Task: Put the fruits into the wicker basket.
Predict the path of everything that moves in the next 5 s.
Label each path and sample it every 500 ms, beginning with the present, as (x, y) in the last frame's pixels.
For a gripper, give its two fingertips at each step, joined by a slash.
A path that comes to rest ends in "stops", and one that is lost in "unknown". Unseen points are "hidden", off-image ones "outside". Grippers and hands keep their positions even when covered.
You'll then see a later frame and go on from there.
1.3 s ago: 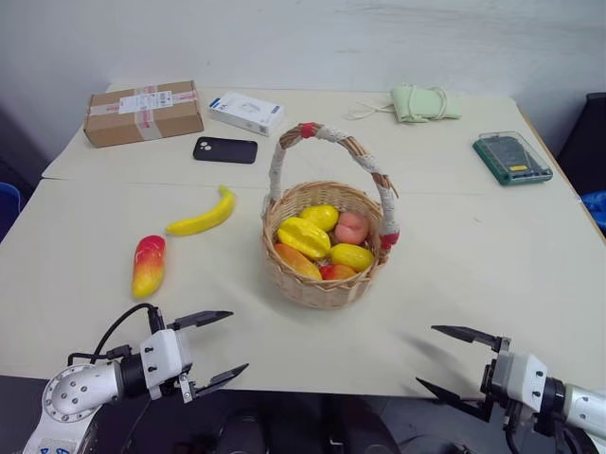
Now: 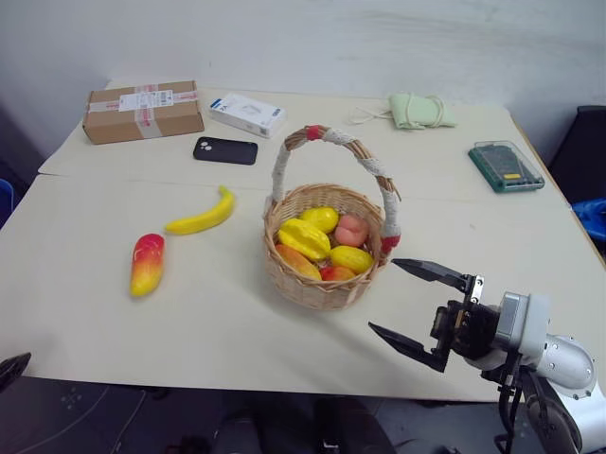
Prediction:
red and yellow mango: (148, 265) (140, 268) (135, 252) (156, 233) (226, 238) (296, 242) (344, 245) (339, 244) (335, 243) stops
yellow banana: (205, 217) (197, 217) (199, 216) (206, 214) (205, 214) (203, 214) (210, 214) (206, 219) (202, 224) (266, 227) (321, 230)
left gripper: (30, 354)/(0, 348) (127, 295)/(104, 291) (153, 265)/(137, 253) (149, 256)/(131, 235) (129, 265)/(106, 247) (109, 273)/(81, 259) (100, 272)/(68, 259) (149, 256)/(126, 243) (198, 241)/(185, 227) (260, 249)/(249, 229) (288, 251)/(282, 222)
right gripper: (368, 323)/(390, 260) (357, 310)/(381, 250) (364, 296)/(392, 241) (383, 284)/(416, 236) (374, 273)/(409, 218) (366, 261)/(402, 200) (358, 259)/(395, 192) (365, 260)/(405, 196) (373, 262)/(415, 201) (390, 262)/(433, 209) (404, 267)/(446, 223)

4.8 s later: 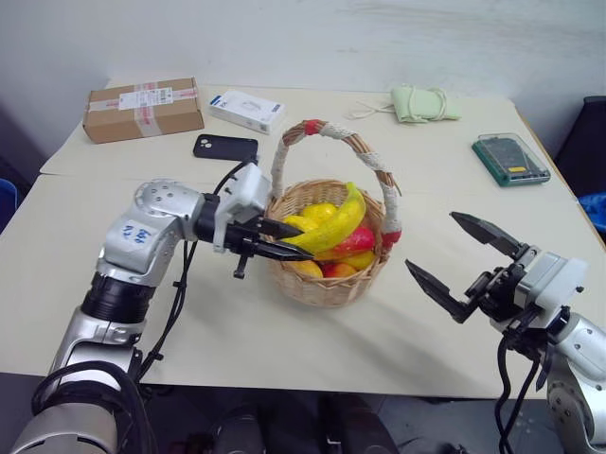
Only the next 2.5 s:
red and yellow mango: (334, 243) (334, 243) (338, 244) (371, 239) (516, 208) (540, 230)
yellow banana: (330, 228) (308, 233) (306, 232) (337, 224) (482, 176) (513, 197)
wicker basket with handle: (323, 236) (323, 236) (327, 236) (360, 229) (507, 189) (527, 214)
left gripper: (314, 256)/(305, 232) (249, 242)/(247, 206) (221, 267)/(221, 224) (231, 268)/(233, 222) (255, 246)/(255, 201) (264, 252)/(264, 203)
right gripper: (405, 259)/(450, 213) (402, 280)/(439, 239) (362, 244)/(387, 212) (397, 222)/(402, 214) (557, 190)/(567, 186) (573, 212)/(580, 211)

